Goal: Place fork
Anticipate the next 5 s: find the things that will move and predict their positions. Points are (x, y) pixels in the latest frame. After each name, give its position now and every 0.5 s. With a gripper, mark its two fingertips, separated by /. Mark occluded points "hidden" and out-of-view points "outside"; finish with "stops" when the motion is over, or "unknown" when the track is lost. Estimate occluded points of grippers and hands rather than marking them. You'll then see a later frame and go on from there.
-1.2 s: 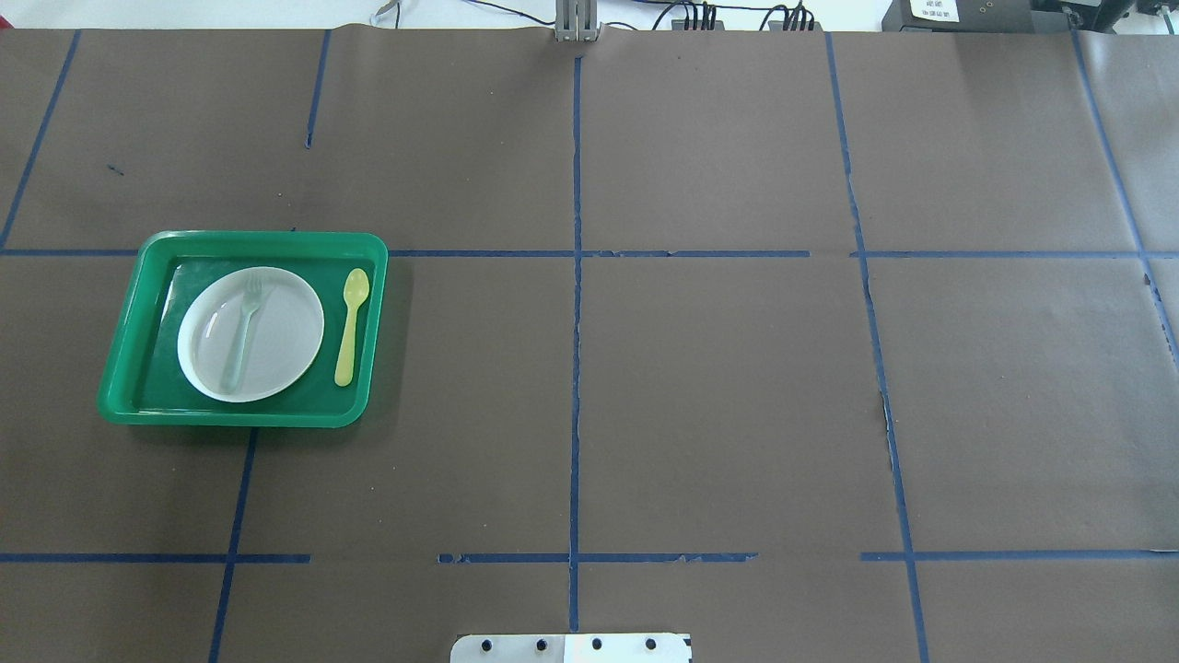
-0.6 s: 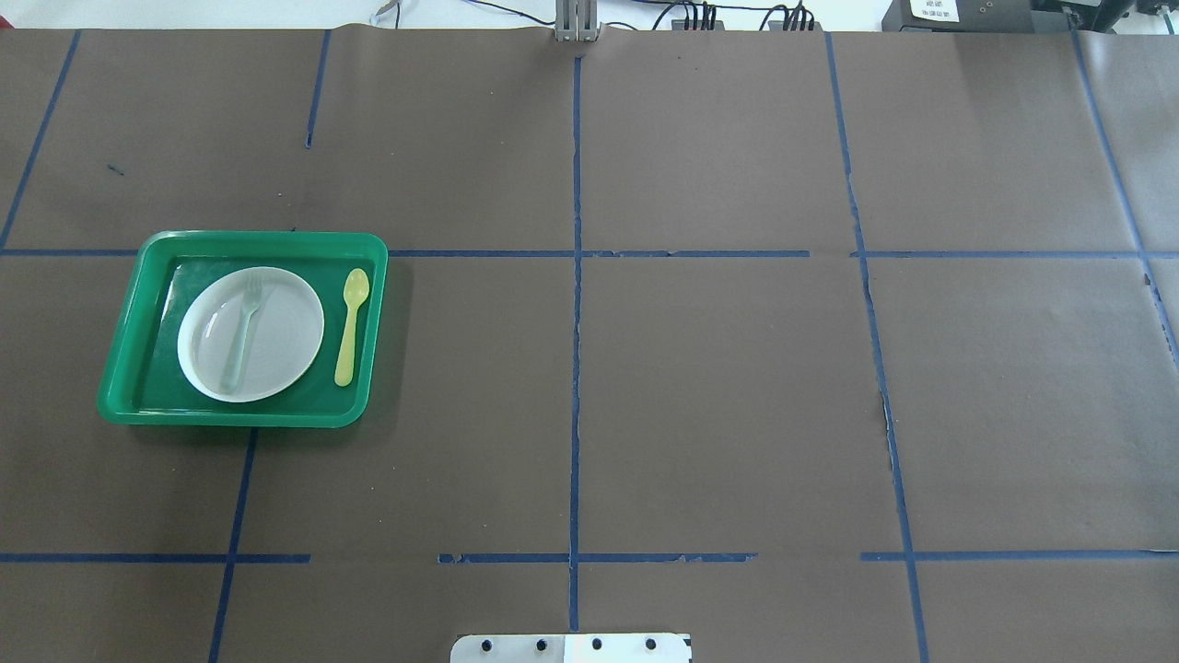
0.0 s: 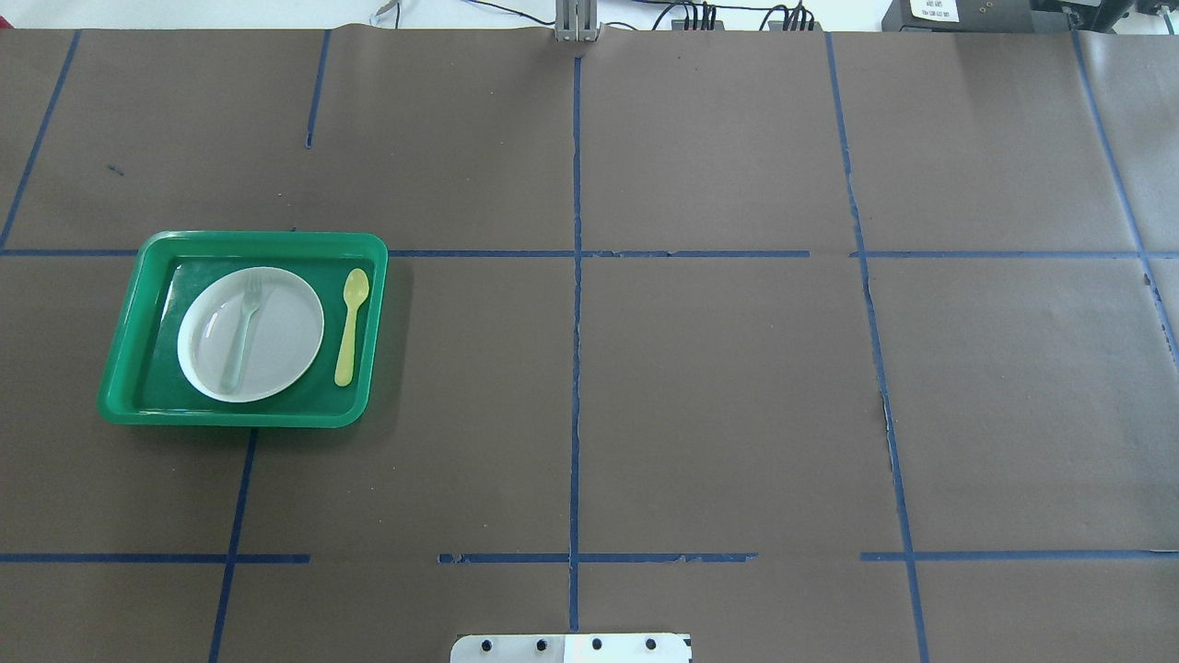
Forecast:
pale green plastic fork: (243, 333) (243, 333) (243, 333) (243, 333) (243, 333) (242, 333) (241, 333) (232, 330) (173, 300) (160, 305) (156, 310)
robot's left gripper: outside (79, 277)/(146, 286) (190, 307)/(252, 312) (217, 330)/(269, 335) (223, 339)/(261, 342) (224, 342)/(256, 345) (234, 344)/(247, 345) (229, 346)/(243, 347) (167, 312)/(182, 311) (148, 322)/(161, 320) (143, 319)/(156, 318)

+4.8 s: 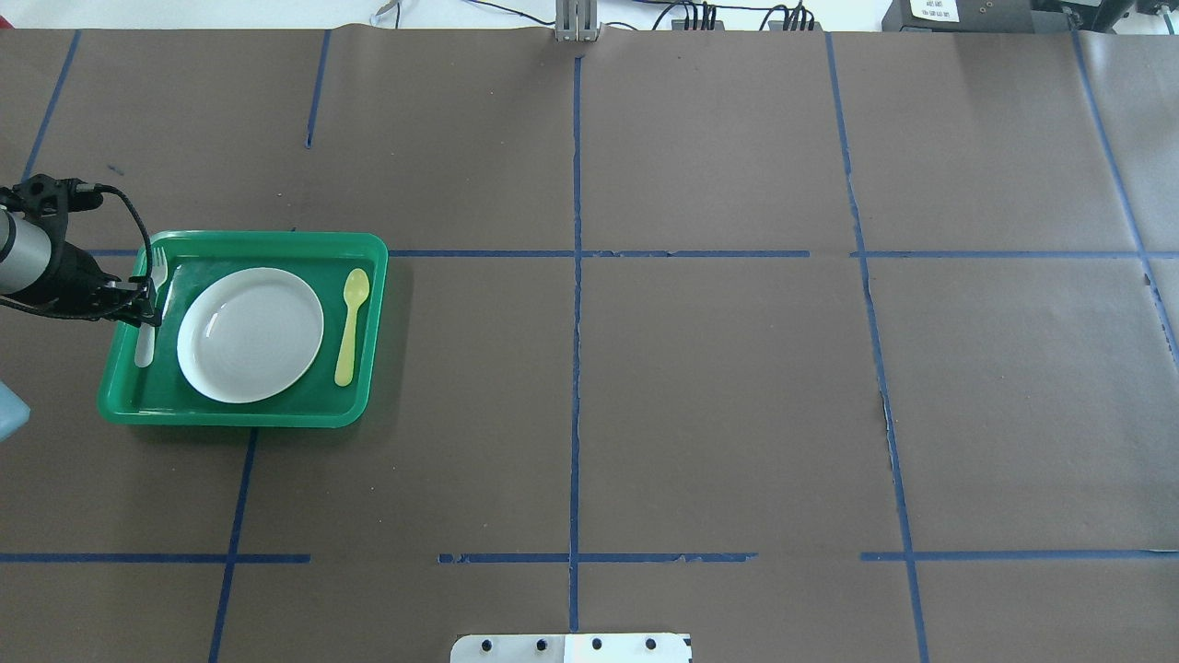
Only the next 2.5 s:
robot's left gripper: (144, 321)/(158, 320) (134, 318)/(165, 315) (81, 329)/(148, 325) outside outside outside

